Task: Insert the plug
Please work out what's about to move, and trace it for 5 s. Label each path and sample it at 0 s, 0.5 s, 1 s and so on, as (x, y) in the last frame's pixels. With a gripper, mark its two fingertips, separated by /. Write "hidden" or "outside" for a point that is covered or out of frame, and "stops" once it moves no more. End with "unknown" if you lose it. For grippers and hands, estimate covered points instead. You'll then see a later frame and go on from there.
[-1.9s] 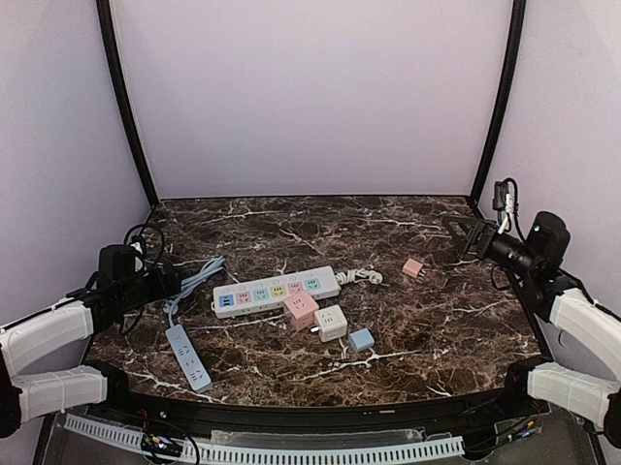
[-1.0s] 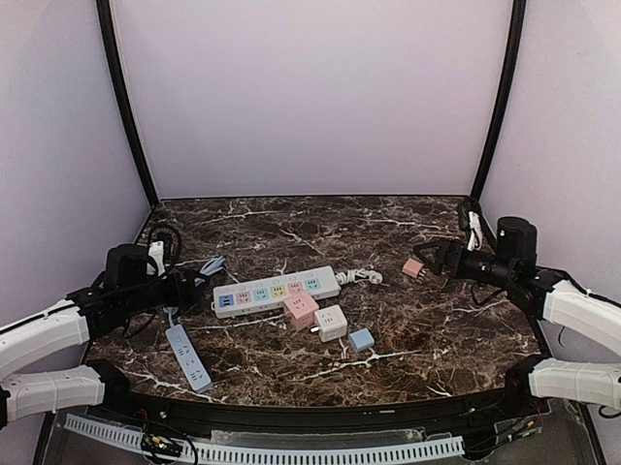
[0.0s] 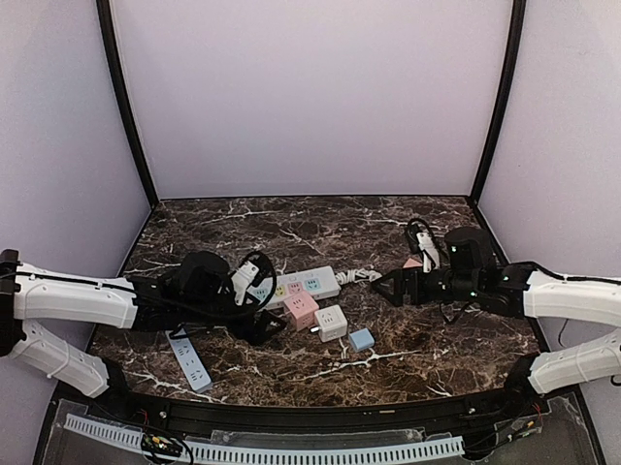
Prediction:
pink cube socket: (301, 310) (301, 310) (301, 310) (303, 310) (304, 307) (305, 306) (306, 306) (307, 305) (310, 306) (311, 307) (296, 296)
robot's left gripper: (258, 302)/(284, 324) (274, 304)/(300, 329) (283, 297)/(306, 321) (282, 304)/(300, 324) (285, 305)/(301, 323) (283, 299)/(304, 327) (289, 291)/(306, 320) (292, 293)/(304, 320) (298, 294)/(308, 322) (300, 297)/(307, 318) (282, 288)/(292, 311)

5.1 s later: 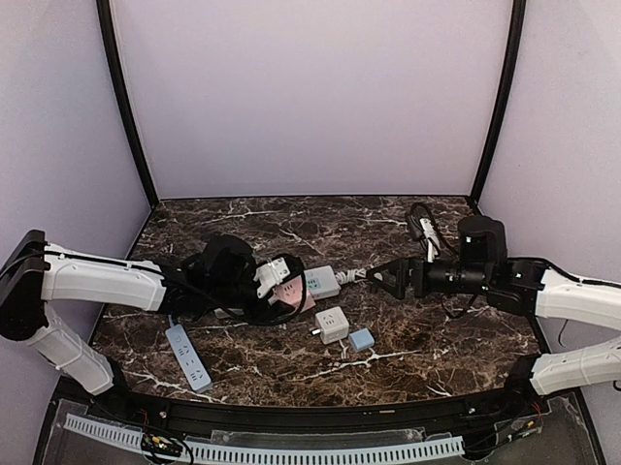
pink cube socket: (294, 294) (302, 291) (308, 291) (308, 297) (307, 298) (307, 295) (311, 294) (312, 294) (313, 294) (313, 300) (313, 303)
robot's left gripper: (282, 286)/(292, 308) (285, 282)/(296, 306) (294, 282)/(303, 307) (296, 289)/(304, 315) (297, 288)/(305, 315) (298, 285)/(307, 312) (299, 282)/(308, 310) (300, 282)/(309, 309) (302, 285)/(310, 312) (303, 290)/(310, 318) (303, 291)/(310, 319)
robot's right gripper: (367, 275)/(388, 270) (346, 268)/(364, 266) (314, 286)/(331, 287) (310, 296)/(327, 299) (309, 299)/(329, 304) (307, 298)/(326, 305) (306, 298)/(322, 306) (306, 298)/(322, 306) (302, 303)/(319, 309) (304, 305)/(321, 311) (308, 306)/(321, 311)

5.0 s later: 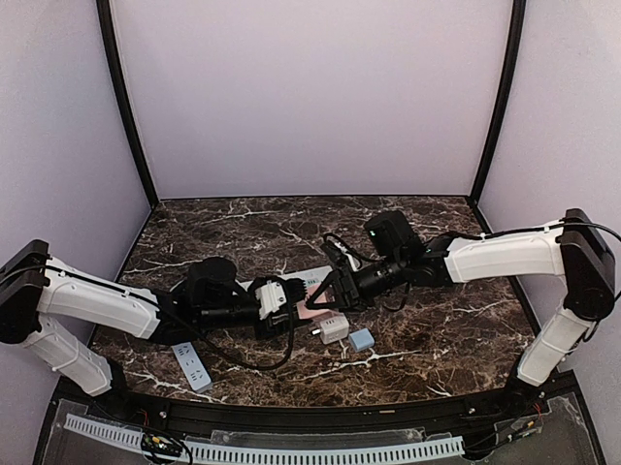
pink cube socket: (313, 303) (323, 303) (348, 298) (366, 285) (376, 279) (380, 278) (386, 275) (391, 269) (387, 266) (367, 249) (353, 232)
white power strip with colored sockets: (277, 292) (277, 292) (277, 292) (277, 292) (277, 293) (277, 295) (277, 305) (277, 325) (278, 329) (274, 326) (270, 322)
white cube socket: (332, 325) (332, 325) (332, 325) (332, 325) (332, 325) (332, 325) (333, 330) (336, 345) (337, 351) stops
robot's left gripper: (303, 291)/(310, 319) (294, 279)/(310, 322) (273, 266)/(300, 299) (283, 263)/(303, 292) (294, 268)/(305, 299) (297, 281)/(304, 305) (295, 288)/(301, 314) (302, 313)/(305, 342) (302, 317)/(305, 347) (295, 306)/(299, 336) (279, 296)/(287, 334)
robot's right gripper: (309, 306)/(321, 311) (318, 308)/(331, 309) (342, 304)/(359, 302) (362, 289)/(380, 283) (369, 285)/(387, 279) (372, 284)/(390, 277) (375, 287)/(393, 278) (384, 277)/(401, 266) (386, 273)/(401, 258) (359, 265)/(374, 246) (349, 246)/(359, 220)

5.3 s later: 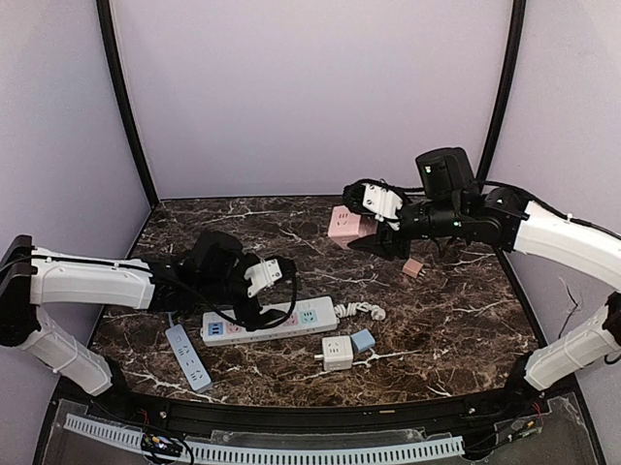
pink cube socket: (351, 227) (330, 235) (315, 269) (305, 298) (307, 305) (309, 307) (310, 308) (310, 310) (306, 307) stops
robot's left gripper: (270, 274)/(284, 314) (236, 253)/(265, 285) (216, 259)/(252, 278) (207, 272)/(244, 287) (202, 273)/(238, 288) stops
robot's right gripper: (350, 244)/(356, 215) (332, 251)/(332, 223) (313, 284)/(311, 258) (312, 309)/(309, 284) (317, 315)/(313, 291) (318, 319)/(314, 296) (319, 319)/(314, 295) (318, 321)/(313, 298) (313, 320)/(308, 296) (307, 318)/(302, 295) (306, 327)/(299, 289)

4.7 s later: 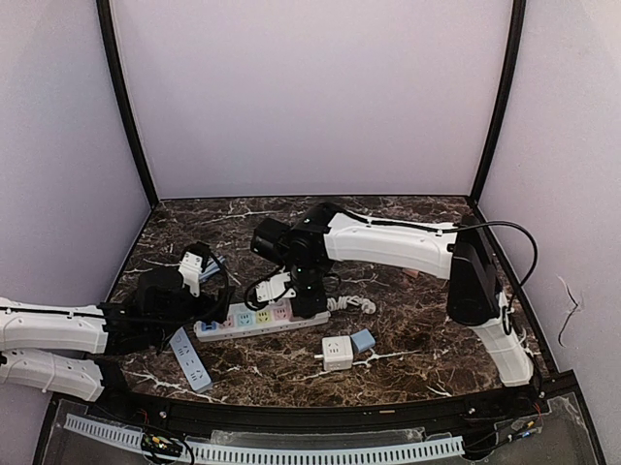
robot's left gripper: (199, 274)/(234, 288) (198, 272)/(233, 286) (198, 272)/(233, 286) (198, 273)/(233, 287) (198, 273)/(232, 287) (198, 273)/(232, 287) (198, 273)/(232, 287) (199, 274)/(233, 288) (208, 275)/(240, 291) (227, 283)/(254, 302) (233, 284)/(259, 304)
robot's right gripper: (307, 317)/(302, 294) (302, 312)/(297, 270) (316, 315)/(318, 276) (298, 297)/(301, 280) (295, 291)/(297, 282) (304, 285)/(306, 279) (292, 291)/(294, 286) (291, 292)/(292, 287) (288, 303)/(289, 300) (289, 299)/(290, 295) (294, 296)/(295, 294)

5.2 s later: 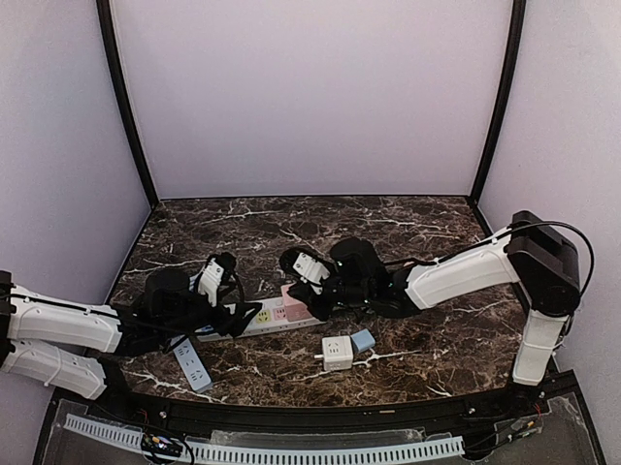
pink cube socket: (298, 301) (299, 302) (299, 302) (299, 302) (299, 302) (299, 302) (299, 302) (301, 302) (314, 303) (320, 303) (327, 302)
white power strip with colored sockets: (262, 317) (262, 317) (262, 317) (262, 317) (262, 317) (262, 317) (262, 317) (264, 317) (276, 315) (282, 315) (288, 316)
robot's left gripper: (235, 285)/(261, 305) (234, 283)/(260, 302) (235, 284)/(260, 304) (235, 284)/(260, 303) (232, 285)/(261, 306) (204, 284)/(240, 293) (182, 306)/(219, 303) (196, 319)/(230, 315) (211, 318)/(240, 314) (221, 318)/(251, 315) (205, 305)/(241, 307)
robot's right gripper: (292, 295)/(293, 293) (294, 297)/(295, 295) (296, 297)/(297, 295) (291, 298)/(296, 292) (294, 290)/(312, 273) (325, 302)/(356, 281) (334, 327)/(365, 303) (345, 330)/(380, 307) (372, 312)/(409, 299) (395, 288)/(432, 286) (391, 273)/(423, 266)

